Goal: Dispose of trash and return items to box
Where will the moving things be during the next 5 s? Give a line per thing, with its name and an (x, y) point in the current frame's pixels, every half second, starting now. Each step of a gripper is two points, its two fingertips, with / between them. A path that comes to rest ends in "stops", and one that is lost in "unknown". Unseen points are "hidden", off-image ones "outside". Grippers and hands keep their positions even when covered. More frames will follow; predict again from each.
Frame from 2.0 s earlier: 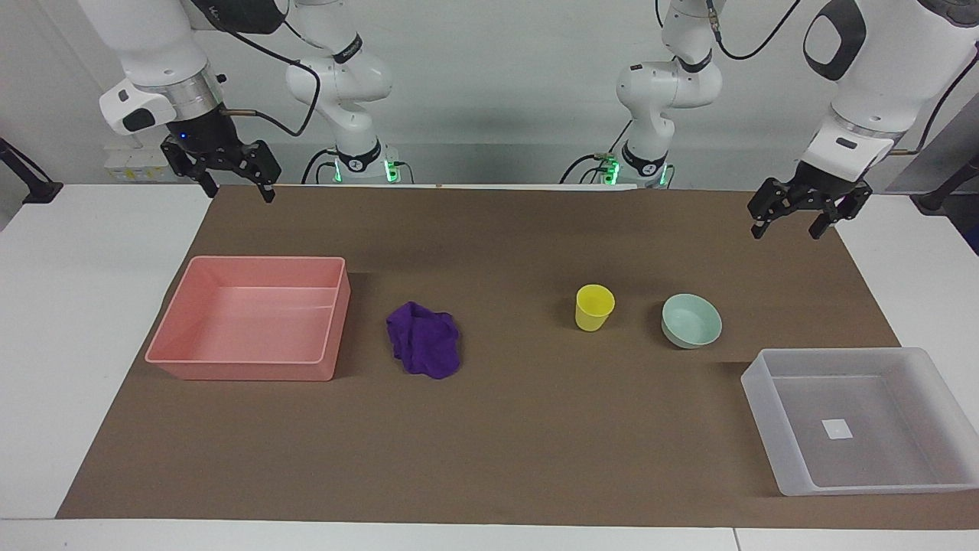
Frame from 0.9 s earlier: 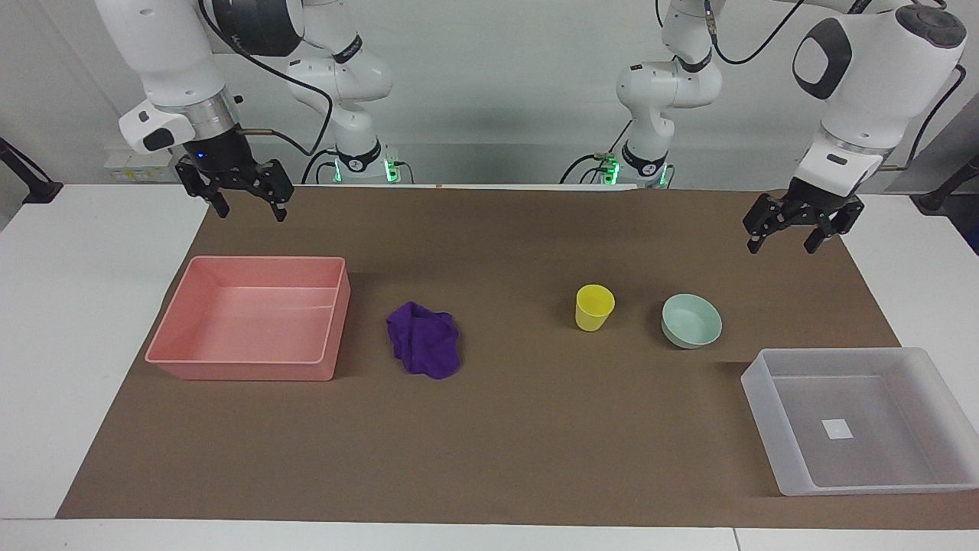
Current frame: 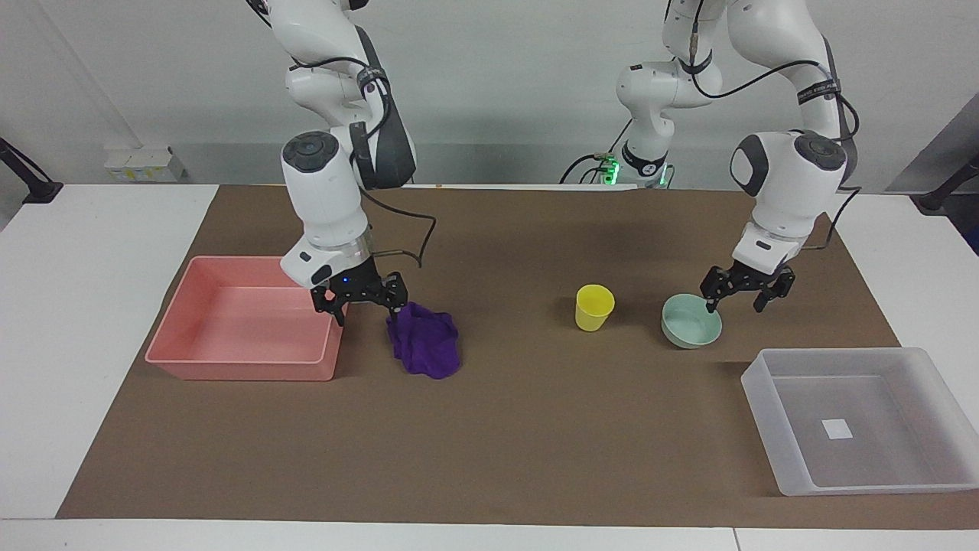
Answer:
purple cloth: (424, 340) (424, 340) (425, 341) (424, 341) (422, 334) (396, 311) (303, 292) (252, 302) (268, 316) (272, 324) (272, 324)
pale green bowl: (691, 321) (691, 321) (694, 323) (710, 331) (761, 335) (823, 369) (857, 415) (859, 433) (847, 438) stops
robot's left gripper: (712, 311)/(756, 310) (702, 333)/(743, 332) (715, 338)/(728, 338) (733, 326)/(735, 326) (795, 328)/(796, 328) (868, 361)/(869, 361) (896, 410)/(897, 410) (888, 425)/(889, 425) (872, 426)/(881, 424) (854, 401)/(898, 392) (746, 333)/(796, 333)
robot's right gripper: (343, 322)/(391, 319) (381, 351)/(425, 347) (385, 352)/(427, 348) (403, 353)/(419, 352) (408, 337)/(412, 337) (391, 304)/(396, 304) (287, 284)/(292, 284) (234, 305)/(238, 305) (252, 320)/(256, 320) (238, 321)/(265, 323) (248, 305)/(292, 310)

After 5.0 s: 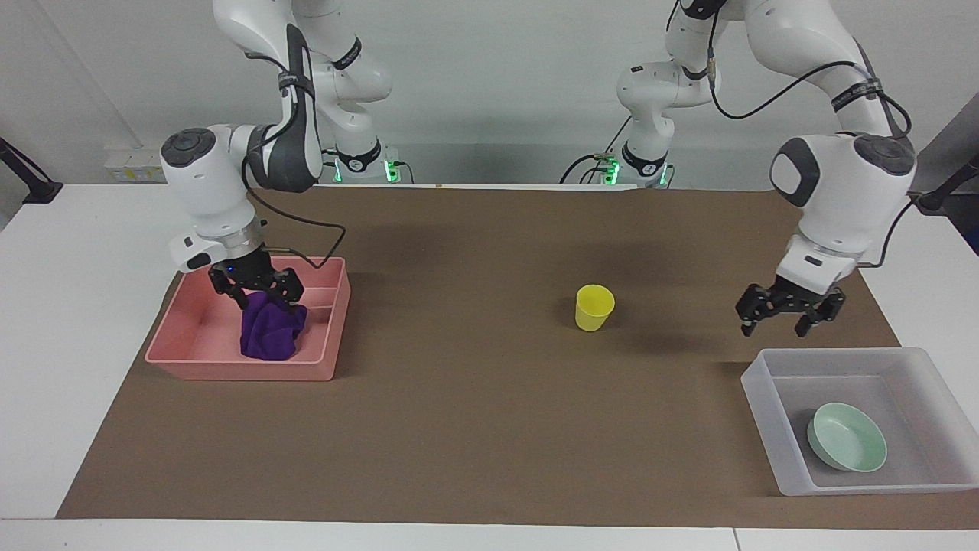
yellow cup: (593, 308) (593, 308) (593, 308) (595, 311) (613, 319) (678, 341) (828, 384) (868, 420) (862, 427) stops
robot's left gripper: (752, 335)/(802, 335) (647, 316)/(694, 325) (602, 310)/(645, 319) (604, 317)/(619, 319) (629, 322)/(631, 322) (740, 353)/(742, 353) (855, 381)/(857, 380) (891, 417)/(893, 416) (882, 422)/(883, 421) (866, 426)/(885, 420) (848, 401)/(899, 396)
robot's right gripper: (246, 307)/(291, 311) (249, 256)/(297, 261) (219, 192)/(271, 198) (212, 183)/(265, 189) (218, 179)/(270, 185) stops

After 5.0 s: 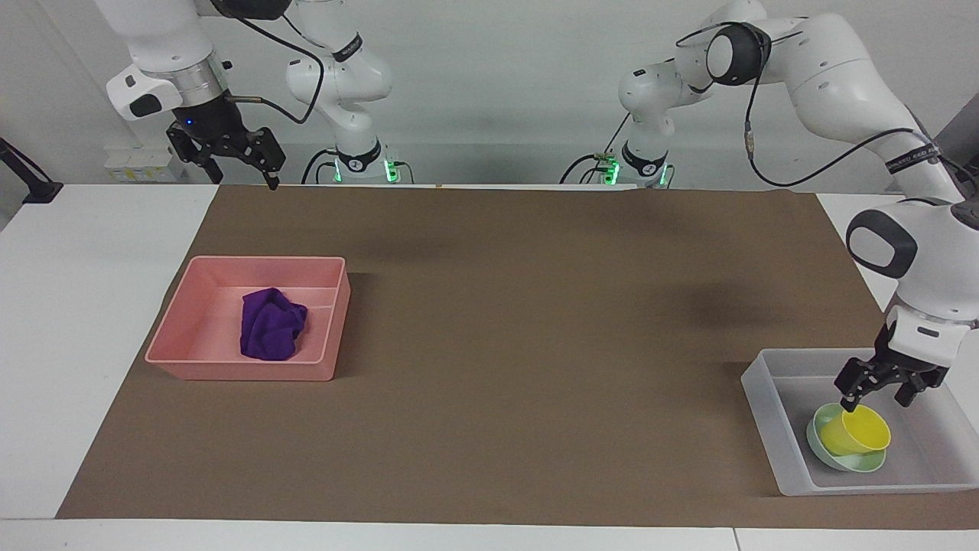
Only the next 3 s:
robot's left gripper: (849, 404)/(900, 398) (764, 332)/(818, 334) (720, 272)/(773, 275) (744, 235)/(801, 239) (738, 227)/(793, 230) stops

